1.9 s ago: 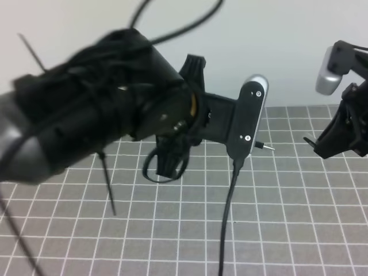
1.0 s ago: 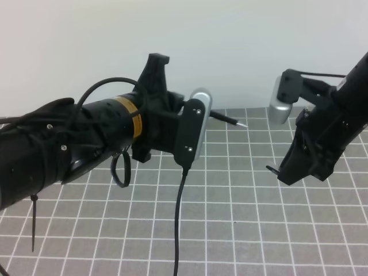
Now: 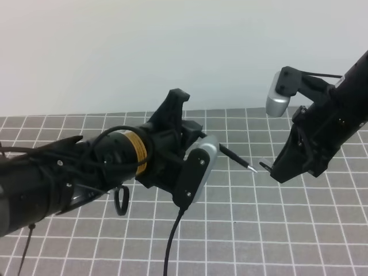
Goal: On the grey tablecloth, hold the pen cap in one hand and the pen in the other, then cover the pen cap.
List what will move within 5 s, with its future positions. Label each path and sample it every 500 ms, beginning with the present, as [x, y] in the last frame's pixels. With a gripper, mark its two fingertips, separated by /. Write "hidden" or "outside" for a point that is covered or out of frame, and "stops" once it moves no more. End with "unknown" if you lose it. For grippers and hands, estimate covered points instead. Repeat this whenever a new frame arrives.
black pen: [221, 148] [221, 142] [220, 132] [231, 142] [243, 153] [233, 124] [235, 120] [242, 124] [252, 130] [262, 136] [269, 144]
pen cap with black clip: [271, 168] [272, 169] [274, 169] [273, 172] [273, 176] [264, 150] [263, 145] [269, 146] [281, 150] [292, 154] [297, 160]
left gripper: [200, 129]/[195, 135] [199, 123]/[194, 129] [198, 112]/[194, 119] [209, 121]/[205, 128] [219, 130]/[215, 137] [262, 129]/[250, 145] [255, 124]/[244, 140] [214, 106]/[206, 132] [169, 108]/[156, 103] [124, 109]/[107, 75] outside
right gripper: [276, 180]/[275, 171] [277, 180]/[277, 171] [279, 181]/[278, 172] [278, 183]/[278, 174] [278, 187]/[277, 178] [269, 161]/[267, 152] [267, 156]/[266, 147] [273, 158]/[273, 149] [284, 161]/[284, 152] [295, 164]/[295, 155] [302, 170]/[301, 161]

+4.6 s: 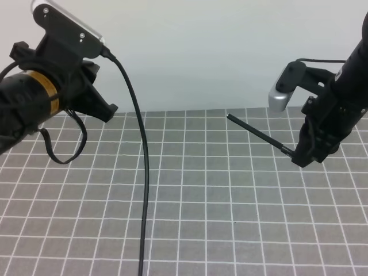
black pen: [265, 137] [270, 146] [275, 155] [278, 165] [271, 180] [266, 189] stops
pen cap with black clip: [294, 155] [298, 162] [303, 169] [305, 176] [298, 188] [294, 194] stops
right gripper: [297, 165]/[297, 156] [303, 171]/[302, 162] [308, 178]/[308, 169] [311, 186]/[310, 176] [305, 202]/[304, 185] [302, 180]/[300, 163] [294, 96]/[291, 88] [308, 65]/[305, 56] outside outside outside

